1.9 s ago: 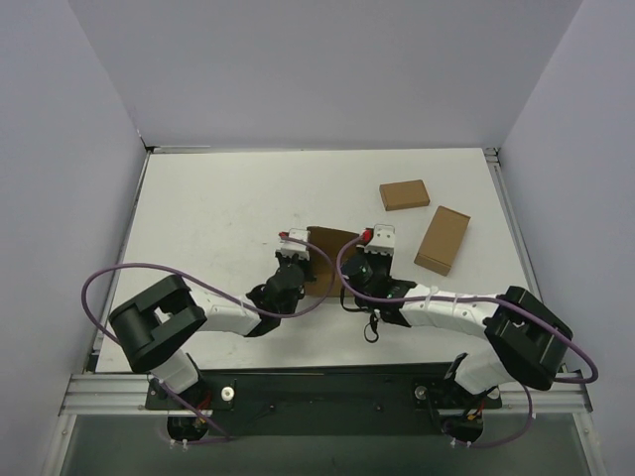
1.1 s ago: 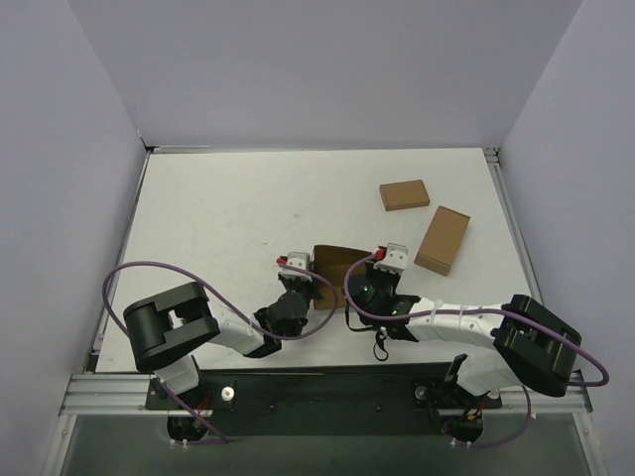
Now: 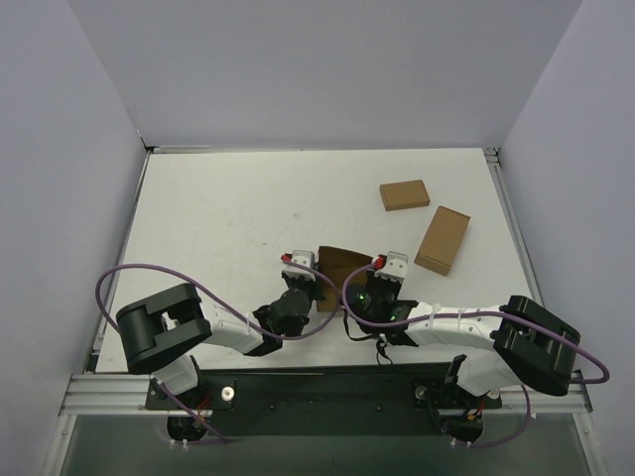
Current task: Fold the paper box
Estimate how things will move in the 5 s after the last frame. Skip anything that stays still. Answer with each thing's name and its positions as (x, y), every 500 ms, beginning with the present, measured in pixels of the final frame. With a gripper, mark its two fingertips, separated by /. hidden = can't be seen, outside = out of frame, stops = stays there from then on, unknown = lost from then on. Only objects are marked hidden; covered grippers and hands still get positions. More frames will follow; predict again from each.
brown paper box with flaps: (342, 281) (343, 277) (324, 265) (314, 282) (323, 299) (324, 306) (320, 308) (313, 311) (311, 302) (316, 304) (313, 308)
robot's left gripper: (320, 264)/(320, 264) (322, 256)/(322, 256) (304, 238)/(304, 238) (288, 265)/(288, 265) (298, 277)/(298, 277) (297, 281)/(297, 281) (295, 283)/(295, 283) (287, 286)/(294, 289) (269, 292)/(288, 302) (257, 254)/(284, 257) (275, 278)/(300, 283)
robot's right gripper: (384, 270)/(384, 270) (385, 276)/(385, 276) (358, 275)/(358, 275) (343, 281)/(352, 281) (340, 305)/(364, 301) (358, 281)/(386, 277) (326, 297)/(347, 287) (330, 300)/(331, 299) (329, 299)/(329, 298) (323, 307)/(323, 306) (314, 316)/(315, 314)

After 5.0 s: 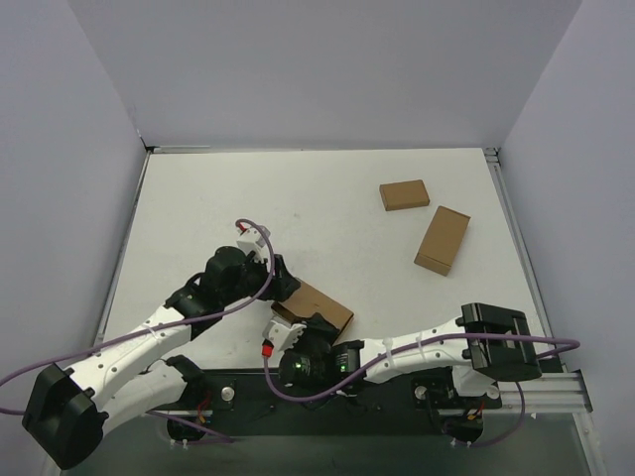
robot's left gripper: (275, 278)/(300, 283) (269, 300)/(292, 303) (269, 300)/(290, 303) (270, 298)/(290, 302) (266, 292)/(288, 296) (263, 288)/(282, 290) (266, 291)/(285, 293) (258, 270)/(282, 271) (233, 249)/(258, 249) stops
robot's right gripper: (314, 316)/(315, 314) (312, 327)/(322, 312) (310, 324)/(331, 307) (330, 327)/(350, 322) (332, 324)/(350, 322) (333, 323)/(350, 321) (336, 322)/(360, 319) (316, 325)/(347, 301) (298, 339)/(315, 309) (310, 318)/(317, 304) (315, 313)/(318, 307)

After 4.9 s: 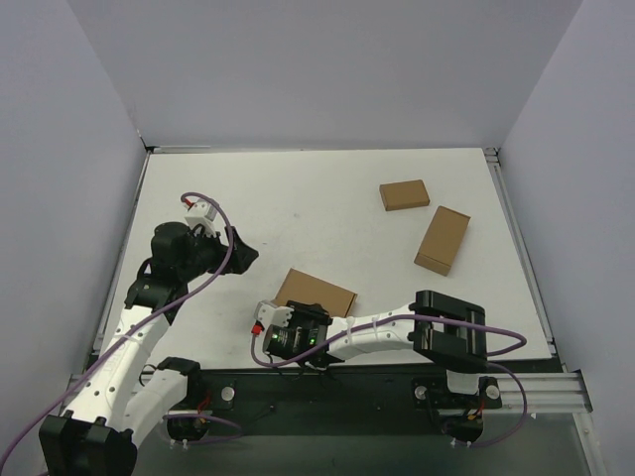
brown paper box with flaps: (315, 299) (321, 298) (328, 297) (334, 298) (332, 301) (333, 301) (332, 300) (328, 300) (326, 298) (321, 295) (320, 296)
robot's left gripper: (232, 251)/(257, 252) (234, 250)/(259, 253) (255, 254)/(273, 264) (277, 256)/(297, 272) (287, 263)/(299, 274) (296, 273)/(296, 273) (296, 274)/(296, 274) (293, 272)/(293, 272) (291, 270)/(291, 270) (286, 270)/(286, 270) (285, 274)/(285, 274)
robot's right gripper: (314, 312)/(316, 307) (327, 306)/(327, 305) (339, 298)/(340, 298) (336, 296)/(337, 296) (334, 299)/(334, 299) (332, 300)/(347, 282) (353, 298)/(378, 278) (365, 299)/(376, 294) (368, 303)/(370, 302) (363, 295)/(363, 295) (358, 289)/(358, 289)

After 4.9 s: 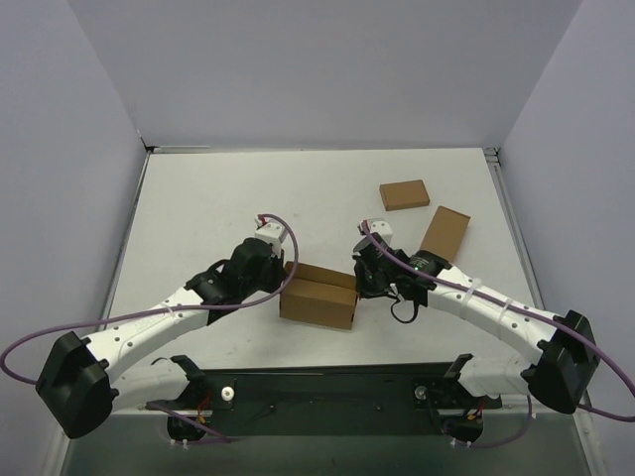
brown paper box with flaps: (319, 296) (321, 298) (322, 299) (323, 298) (323, 298) (322, 299) (322, 300) (326, 301) (335, 303) stops
robot's left gripper: (285, 274)/(285, 274) (286, 280)/(286, 280) (285, 284)/(285, 284) (284, 284)/(284, 284) (285, 285)/(285, 285) (285, 285)/(285, 285) (287, 284)/(287, 284) (291, 286)/(291, 286) (297, 290)/(297, 290) stops
robot's right gripper: (358, 289)/(358, 289) (358, 289)/(358, 289) (358, 286)/(358, 286) (358, 286)/(358, 286) (360, 290)/(360, 290) (359, 294)/(359, 294) (361, 305)/(361, 305) (363, 309)/(378, 307) (368, 299)/(398, 292) (376, 296)/(388, 292) (379, 293)/(379, 293)

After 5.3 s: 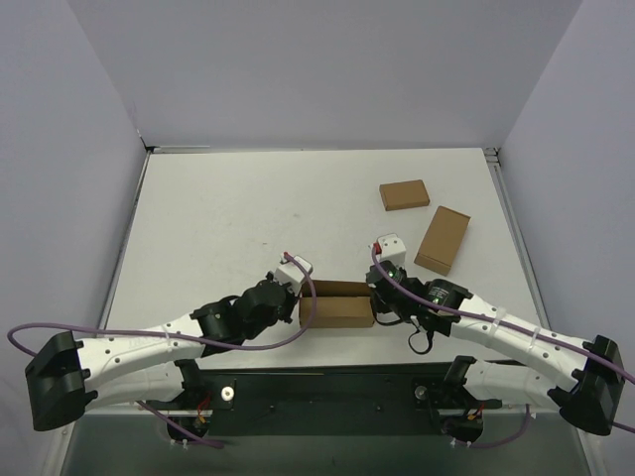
robot's left gripper: (298, 291)/(298, 291) (298, 290)/(298, 290) (298, 290)/(298, 290) (298, 290)/(298, 290) (299, 290)/(299, 290) (297, 285)/(310, 295) (289, 284)/(308, 298) (287, 297)/(299, 305) (292, 301)/(292, 301) stops
robot's right gripper: (377, 293)/(377, 293) (374, 293)/(374, 293) (373, 294)/(373, 294) (372, 295)/(372, 295) (372, 304)/(372, 304) stops

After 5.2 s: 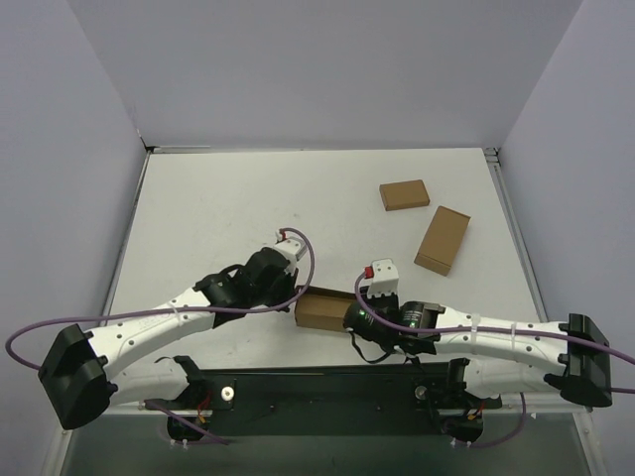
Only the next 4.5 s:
brown paper box with flaps: (329, 310) (331, 311) (333, 312) (336, 315) (338, 318) stops
robot's left gripper: (294, 297)/(294, 297) (295, 295)/(295, 295) (299, 292)/(299, 292) (301, 293)/(301, 293) (304, 300)/(304, 300) stops
robot's right gripper: (369, 310)/(373, 309) (374, 308)/(382, 306) (377, 309)/(377, 309) (378, 307)/(378, 307) (357, 308)/(391, 290) (335, 320)/(360, 291) stops

